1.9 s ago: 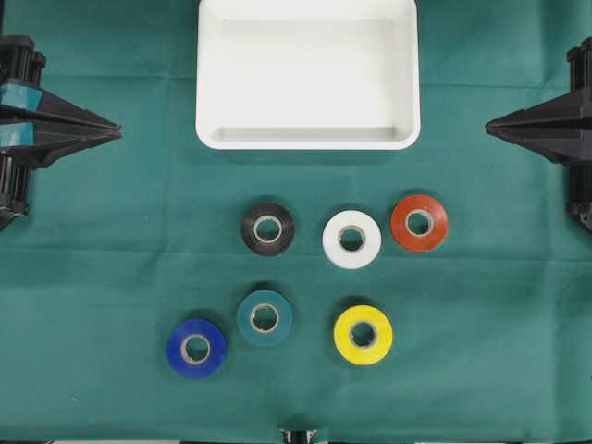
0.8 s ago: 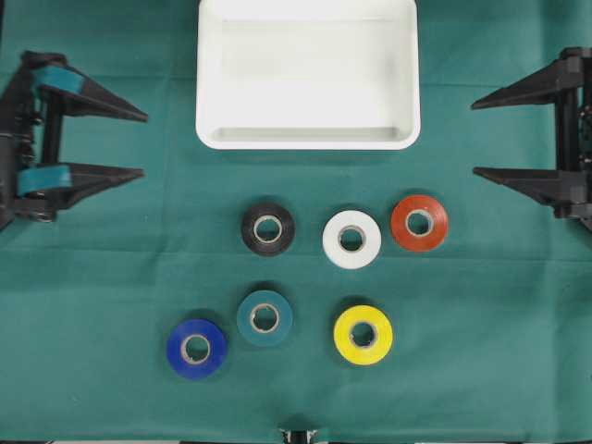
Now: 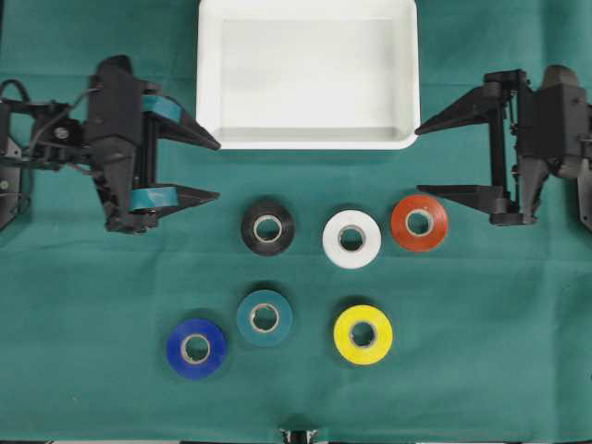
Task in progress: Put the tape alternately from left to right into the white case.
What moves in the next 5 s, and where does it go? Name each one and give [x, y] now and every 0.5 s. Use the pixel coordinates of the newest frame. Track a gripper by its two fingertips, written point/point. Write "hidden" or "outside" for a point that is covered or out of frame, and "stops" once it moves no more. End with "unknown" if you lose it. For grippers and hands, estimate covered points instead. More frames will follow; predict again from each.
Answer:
robot's left gripper: [219, 143]/[218, 204] [233, 148]/[232, 207] stops
robot's right gripper: [422, 192]/[421, 130] [394, 198]/[394, 139] [392, 198]/[392, 139] [415, 230]/[409, 170] [438, 244]/[429, 185] [442, 252]/[434, 195] [435, 269]/[429, 216] [426, 271]/[424, 221] [426, 261]/[424, 231] [422, 250]/[422, 243] [418, 249]/[418, 242]

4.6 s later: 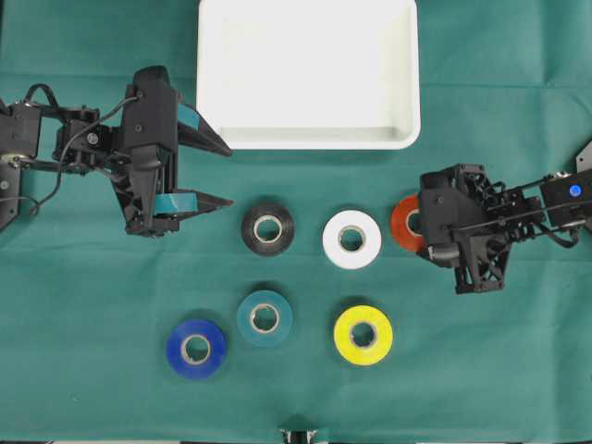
red tape roll: [419, 223] [412, 222] [390, 183] [358, 126] [332, 78] [320, 42] [319, 41] [314, 54] stops
robot's right gripper: [421, 250]/[421, 244] [418, 248]/[418, 242] [399, 224]/[399, 217] [357, 148]/[358, 142] [326, 100]/[327, 93] [313, 64]/[315, 58] [313, 62]/[315, 56] [305, 78]/[318, 38] [306, 82]/[320, 37] [329, 128]/[338, 79] [366, 172]/[368, 120]

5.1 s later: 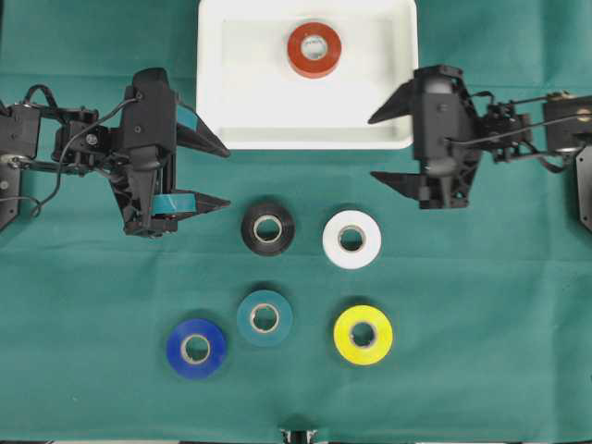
robot's left gripper: [228, 150]/[228, 208] [229, 150]/[228, 208] [228, 153]/[228, 210] [230, 189]/[224, 246] [235, 239]/[221, 296] [240, 279]/[220, 335] [249, 291]/[229, 346] [265, 302]/[246, 355] [267, 313]/[247, 364] [267, 314]/[248, 362] [261, 327]/[254, 347]
robot's right gripper: [374, 177]/[376, 124] [408, 183]/[409, 130] [408, 185]/[410, 133] [408, 185]/[409, 133] [407, 185]/[409, 133] [407, 185]/[409, 133] [411, 186]/[412, 135] [414, 187]/[415, 136] [414, 187]/[415, 136] [416, 188]/[418, 137] [420, 189]/[422, 139]

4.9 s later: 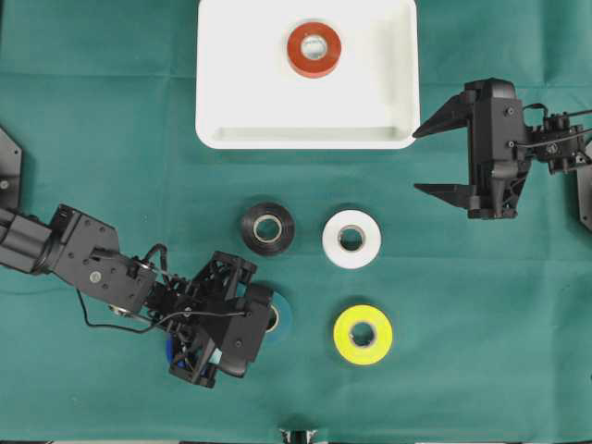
teal tape roll: [265, 317] [265, 317] [263, 318] [259, 313] [254, 244] [243, 164] [233, 108] [235, 95] [244, 99] [251, 103] [250, 102]
robot's left gripper: [263, 322]/[252, 352] [260, 330]/[254, 346] [261, 333]/[255, 349] [258, 324]/[252, 340] [259, 264]/[254, 281] [242, 166]/[241, 182] [237, 112]/[236, 128] [234, 105]/[234, 121] [236, 91]/[234, 138] [233, 88]/[231, 145] [232, 113]/[226, 172]

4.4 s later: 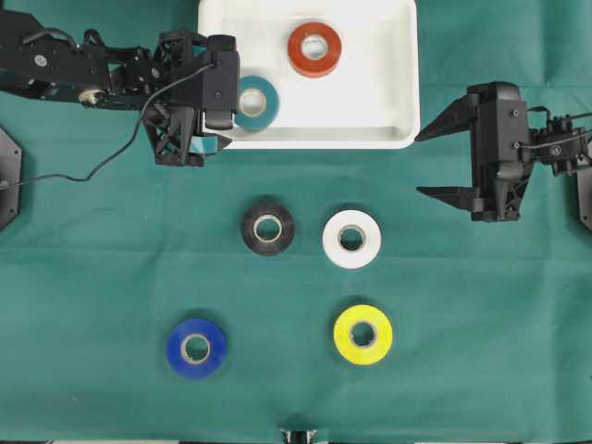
robot's left gripper: [233, 88]/[231, 145] [233, 104]/[228, 162] [226, 155]/[220, 214] [224, 184]/[217, 244] stops
robot's right gripper: [422, 193]/[423, 143] [421, 192]/[422, 142] [422, 192]/[423, 142] [422, 193]/[423, 143] [422, 193]/[423, 142] [422, 204]/[422, 154] [429, 256]/[420, 205] [434, 272]/[422, 221] [407, 302]/[393, 251] [385, 338]/[369, 288] [372, 336]/[359, 287]

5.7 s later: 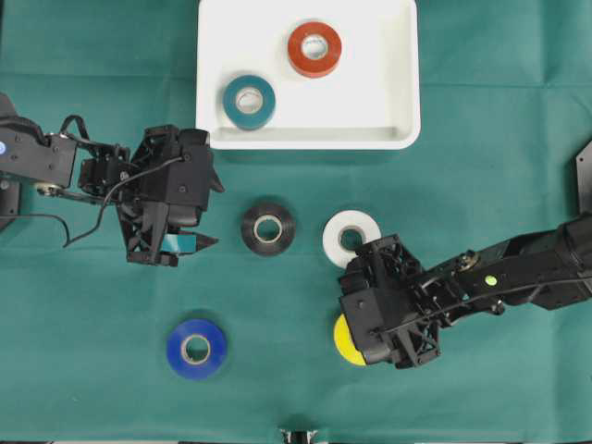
yellow tape roll: [363, 335] [363, 335] [363, 330] [357, 338] [361, 325] [346, 256] [333, 187] [321, 129] [318, 113] [313, 106] [309, 108]
robot's right gripper: [360, 338]/[350, 290] [358, 329]/[351, 298] [354, 318]/[353, 311] [352, 324]/[350, 317] [356, 310]/[355, 302] [335, 237]/[335, 230] [323, 167]/[324, 160] [318, 105]/[320, 98] [316, 87]/[318, 80] [315, 93]/[319, 79] [309, 111]/[324, 62]

